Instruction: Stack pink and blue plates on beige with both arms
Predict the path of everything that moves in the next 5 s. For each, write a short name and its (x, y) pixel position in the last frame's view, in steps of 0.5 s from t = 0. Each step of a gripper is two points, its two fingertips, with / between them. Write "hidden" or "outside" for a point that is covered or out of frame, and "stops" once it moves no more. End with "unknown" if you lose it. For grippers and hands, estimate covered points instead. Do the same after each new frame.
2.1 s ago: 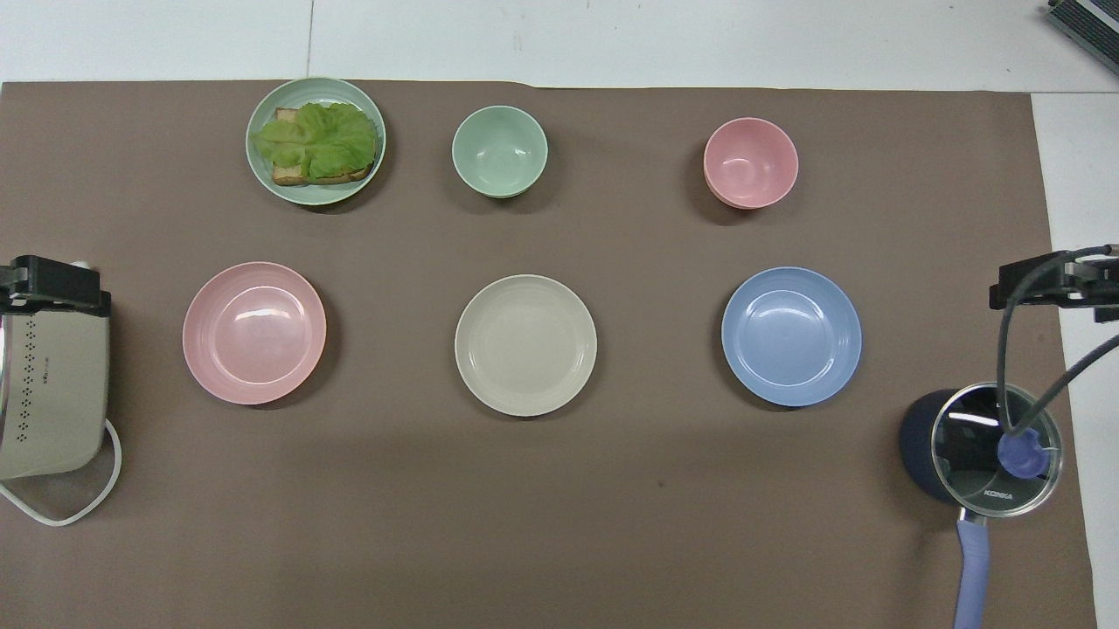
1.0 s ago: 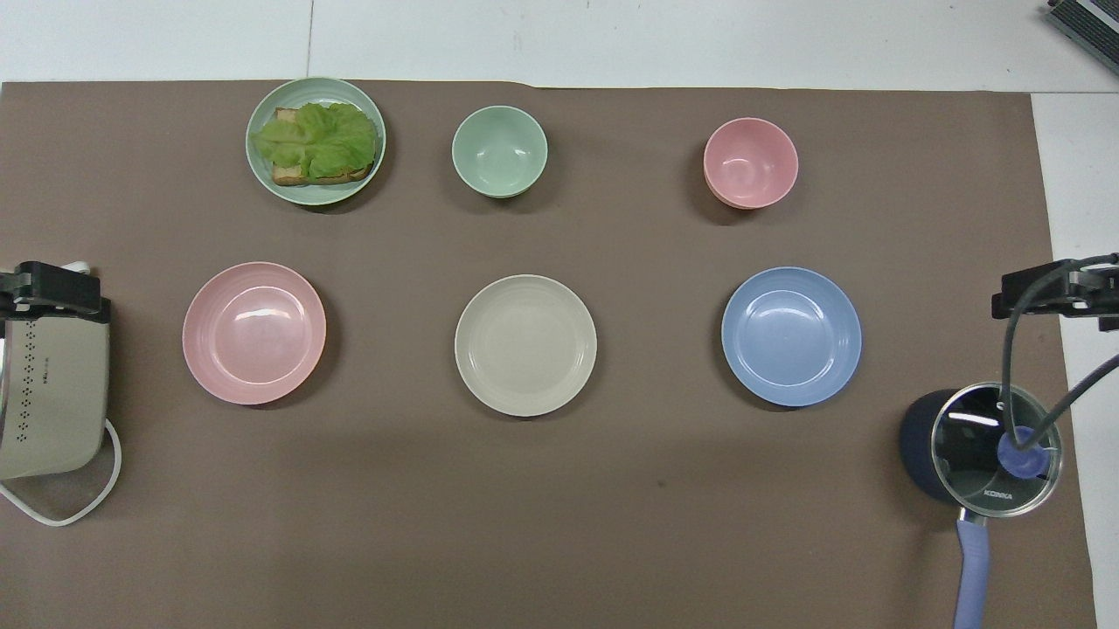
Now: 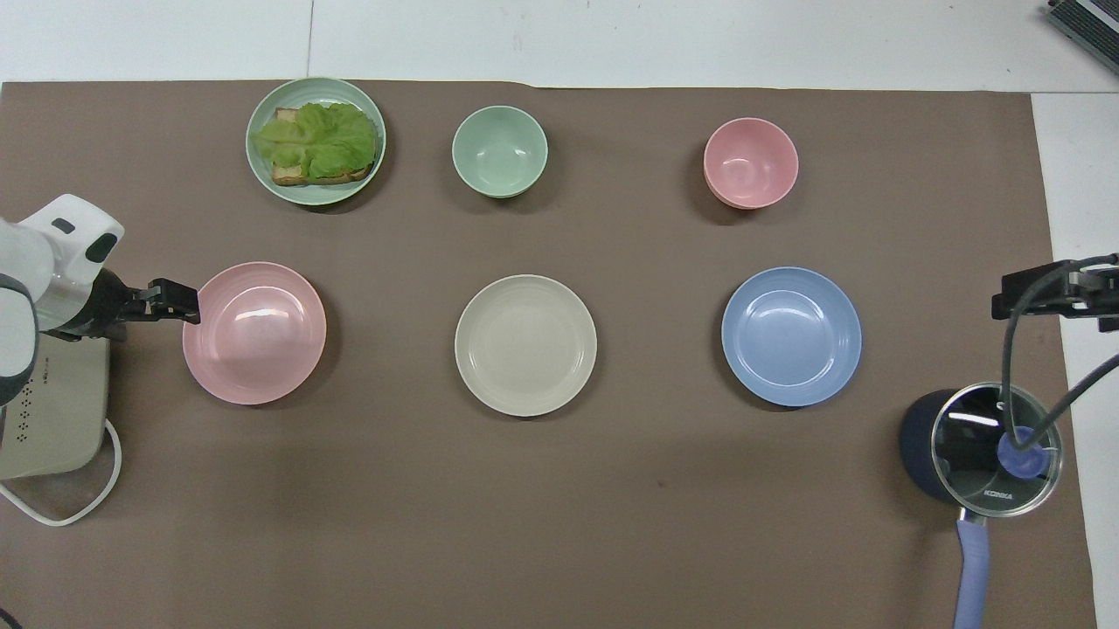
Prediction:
pink plate: (254, 332) (254, 332) (254, 332) (262, 329) (280, 324) (348, 317) (437, 328) (515, 337) (528, 341) stops
robot's left gripper: (191, 314)/(121, 331) (211, 331)/(149, 346) (222, 340)/(166, 354) (196, 345)/(190, 346) (198, 333)/(195, 334) (267, 323)/(263, 324) (390, 333)/(386, 333) (446, 347)/(442, 347) (461, 350)/(458, 351) (481, 346)/(437, 354) (426, 307)/(363, 320)
robot's right gripper: (1101, 319)/(1001, 307) (1104, 319)/(1003, 307) (1104, 320)/(1003, 307) (1104, 320)/(1003, 308) (1104, 321)/(1004, 308) (1107, 322)/(1007, 309) (1111, 323)/(1011, 309) (1112, 324)/(1011, 310) (1112, 325)/(1012, 311) (1065, 313)/(973, 301) (970, 315)/(894, 306)

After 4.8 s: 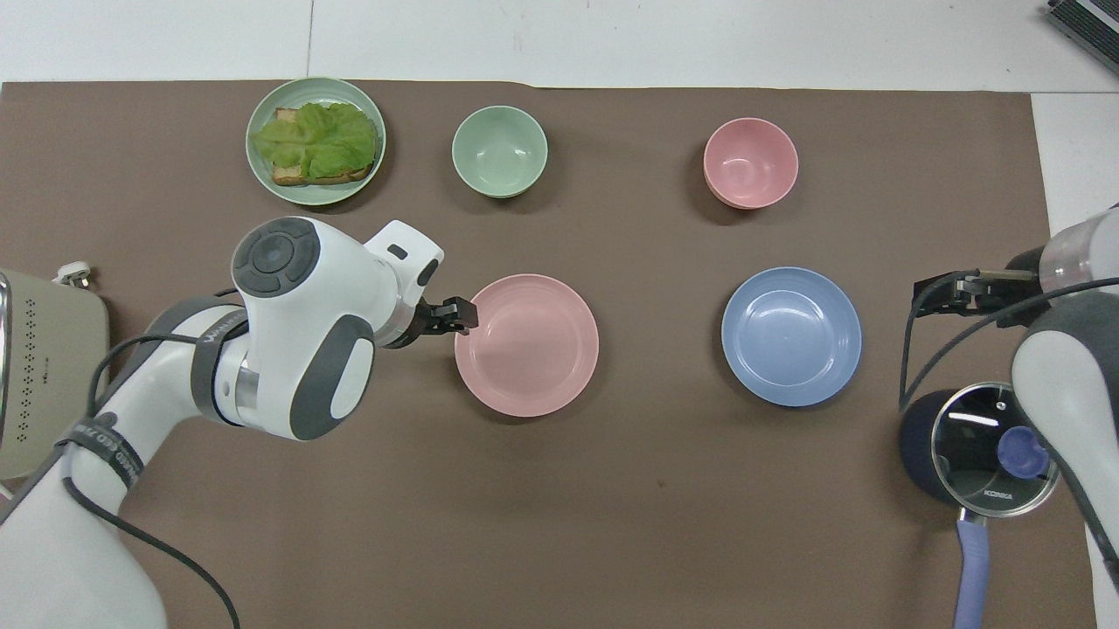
blue plate: (790, 335) (790, 335) (790, 335) (791, 332) (789, 320) (778, 313) (668, 317) (573, 324) (538, 340) stops
robot's left gripper: (464, 326)/(403, 339) (335, 275)/(266, 287) (197, 253)/(118, 265) (142, 257)/(49, 265) (94, 270)/outside stops
robot's right gripper: (999, 317)/(918, 307) (918, 318)/(852, 309) (888, 330)/(830, 322) (863, 328)/(843, 326) (872, 314)/(869, 314) (893, 298)/(890, 299) (747, 294)/(744, 294) (637, 319)/(633, 319) (608, 333)/(605, 334) stops

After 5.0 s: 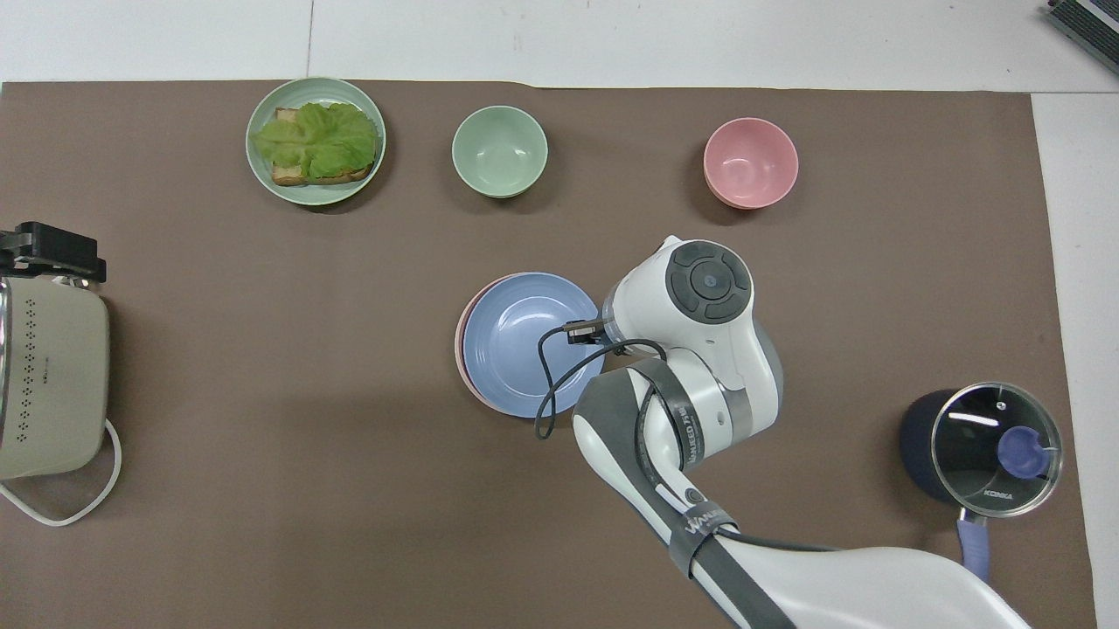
robot's right gripper: (604, 336)/(600, 337) (645, 307)/(593, 310) (779, 271)/(709, 269) (900, 272)/(821, 260) (989, 294)/(906, 280) (1074, 319)/(979, 308) (1111, 333)/(1016, 322) stops

